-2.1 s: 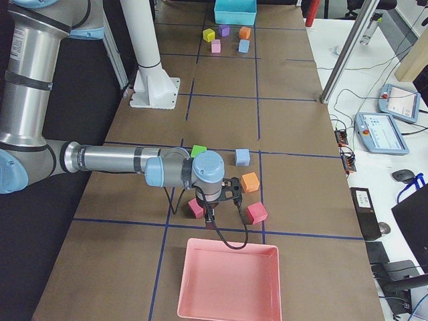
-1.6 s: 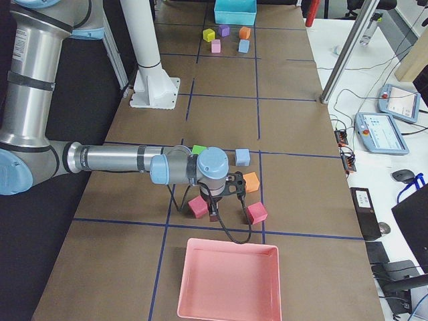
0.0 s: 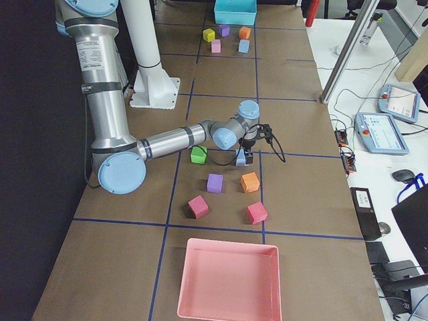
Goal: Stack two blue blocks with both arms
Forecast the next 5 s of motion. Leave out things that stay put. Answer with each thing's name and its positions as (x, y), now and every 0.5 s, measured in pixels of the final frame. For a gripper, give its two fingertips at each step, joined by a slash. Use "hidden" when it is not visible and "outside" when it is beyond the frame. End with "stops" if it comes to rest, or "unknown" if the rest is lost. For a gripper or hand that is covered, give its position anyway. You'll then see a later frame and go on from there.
light blue block: (242, 157) (242, 158) (243, 158) (245, 148) (247, 135) (246, 114) (244, 92) stops
robot's right gripper: (245, 148)/(248, 163) (243, 148)/(246, 163) (240, 152)/(243, 166) (240, 154)/(243, 165) (246, 136)/(247, 144) (247, 105)/(246, 112) (244, 91)/(242, 97) (242, 89)/(240, 97) (245, 82)/(243, 92) (251, 77)/(251, 88) (257, 107)/(261, 120)

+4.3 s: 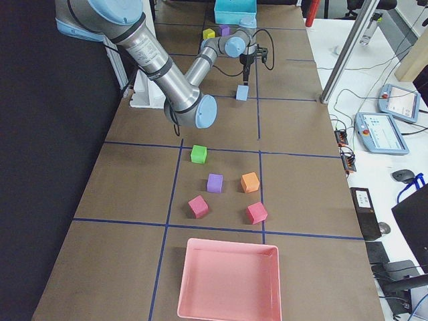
robot's left gripper: outside/(229, 1) outside/(229, 1) outside/(233, 0) outside outside/(242, 1) (248, 14)/(244, 18) (246, 34)/(242, 39) (242, 40)/(239, 46) (245, 40)/(242, 46) (245, 43)/(242, 50) (245, 46)/(242, 52)
robot's right gripper: (247, 76)/(246, 86) (256, 91)/(258, 103) (253, 128)/(260, 143) (236, 171)/(245, 190) (217, 194)/(223, 215) stops

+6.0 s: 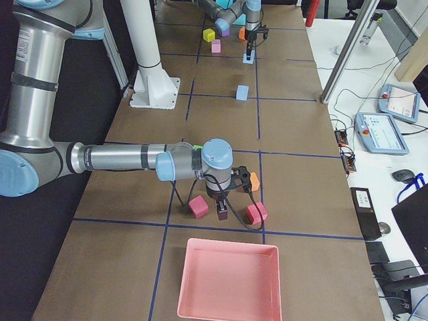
light blue block: (249, 57) (246, 76) (245, 84) stops
robot's left gripper: (249, 56)/(248, 60) (249, 75)/(248, 80) (243, 87)/(243, 93) (244, 86)/(244, 91) (246, 83)/(245, 89) (246, 83)/(245, 89) (246, 83)/(245, 89) (246, 79)/(245, 89) (250, 68)/(248, 77) (252, 43)/(248, 51) (251, 10)/(245, 16)

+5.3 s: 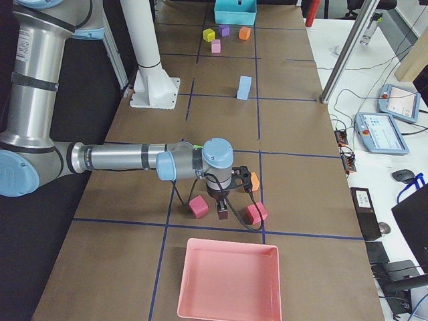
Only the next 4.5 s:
robot's left gripper: (244, 1)/(240, 7) outside/(235, 1) outside/(233, 1) stops

